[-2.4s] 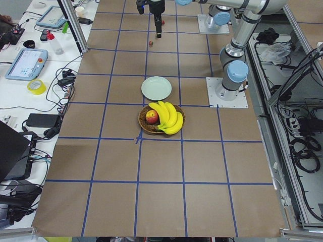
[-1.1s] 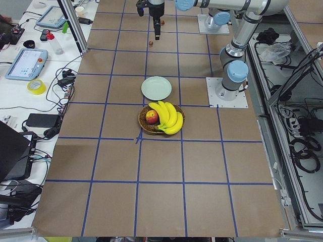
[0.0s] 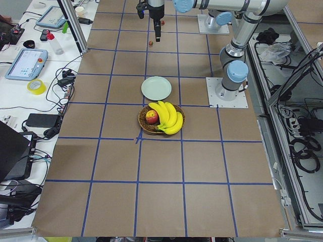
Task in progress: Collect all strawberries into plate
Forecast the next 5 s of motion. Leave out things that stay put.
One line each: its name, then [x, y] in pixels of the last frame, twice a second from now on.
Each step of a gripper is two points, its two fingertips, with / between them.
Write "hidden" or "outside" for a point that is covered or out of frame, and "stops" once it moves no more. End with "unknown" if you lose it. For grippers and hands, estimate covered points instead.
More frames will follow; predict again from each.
red strawberry: [151, 43] [151, 43] [151, 43] [151, 43] [151, 44] [151, 44] [154, 48] [158, 53] [162, 59] stops
robot's right gripper: [147, 3]/outside [148, 26]/[151, 19] [146, 40]/[149, 33] [148, 46]/[151, 39] [150, 46]/[151, 43] [149, 45]/[150, 42] [159, 59]/[160, 57] [161, 61]/[162, 57] [153, 46]/[155, 39] [151, 34]/[152, 26] [155, 36]/[155, 28]

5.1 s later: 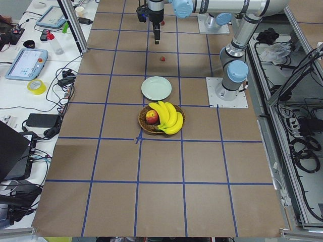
robot's right gripper: [156, 37]/[156, 30] [157, 38]/[156, 34] [152, 37]/[152, 34] [151, 46]/[153, 44] [155, 60]/[157, 58] [154, 60]/[157, 56] [149, 48]/[151, 41] [151, 33]/[153, 25] [157, 26]/[158, 19] [159, 25]/[160, 19] [160, 25]/[161, 22]

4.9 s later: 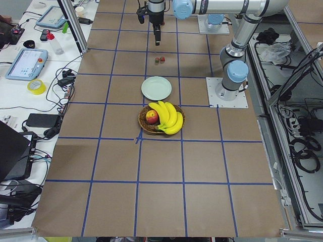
red strawberry: hidden hidden hidden hidden hidden [157, 59] [156, 64] [153, 71] [152, 77] stops
robot's left gripper: [158, 46]/[156, 36] [158, 46]/[155, 37] [158, 47]/[155, 37] [157, 46]/[155, 37] [157, 46]/[155, 36] [158, 47]/[155, 37] [159, 50]/[156, 40] [159, 52]/[156, 43] [159, 54]/[156, 44] [154, 60]/[155, 50] [150, 66]/[156, 57]
robot's right gripper: [160, 25]/[161, 21] [160, 24]/[160, 22] [156, 28]/[157, 26] [155, 43]/[156, 41] [155, 55]/[156, 54] [155, 61]/[156, 59] [155, 60]/[156, 57] [154, 52]/[157, 47] [152, 32]/[154, 26] [152, 10]/[154, 3] outside

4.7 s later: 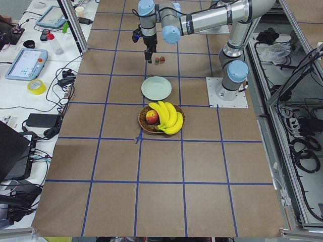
red strawberry: [152, 77] [152, 77] [152, 77] [152, 77] [152, 77] [152, 77] [152, 77] [150, 74] [147, 70] [145, 67] [147, 72]
robot's left gripper: [151, 63]/[154, 54] [149, 67]/[157, 59] [146, 71]/[156, 64] [145, 72]/[156, 67] [144, 74]/[156, 70] [144, 77]/[156, 74] [144, 79]/[156, 76] [147, 80]/[155, 77] [148, 77]/[152, 76] [143, 70]/[147, 70] [141, 76]/[146, 75]

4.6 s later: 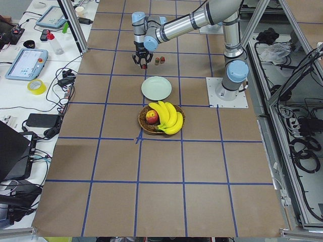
red strawberry: [144, 67] [147, 74] [150, 81] [153, 88] [153, 90] stops
robot's left gripper: [142, 70]/[146, 69] [142, 79]/[146, 77] [149, 89]/[153, 87] [152, 92]/[155, 89] [148, 92]/[156, 86] [143, 82]/[151, 74] [145, 70]/[148, 62] [147, 64]/[147, 55] [153, 63]/[151, 54] [158, 65]/[155, 57] [157, 63]/[155, 59]

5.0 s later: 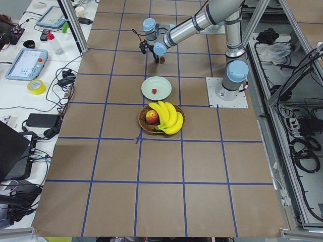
dark red strawberry: [157, 60] [150, 60] [147, 63] [152, 73] [156, 82] [161, 86] stops
robot's left gripper: [157, 63]/[155, 59] [151, 60]/[150, 57] [144, 67]/[144, 63] [148, 80]/[149, 77] [154, 87]/[155, 83] [152, 87]/[154, 81] [152, 70]/[151, 61] [158, 59]/[158, 50] [160, 61]/[161, 52] [161, 64]/[162, 56] [162, 65]/[163, 57]

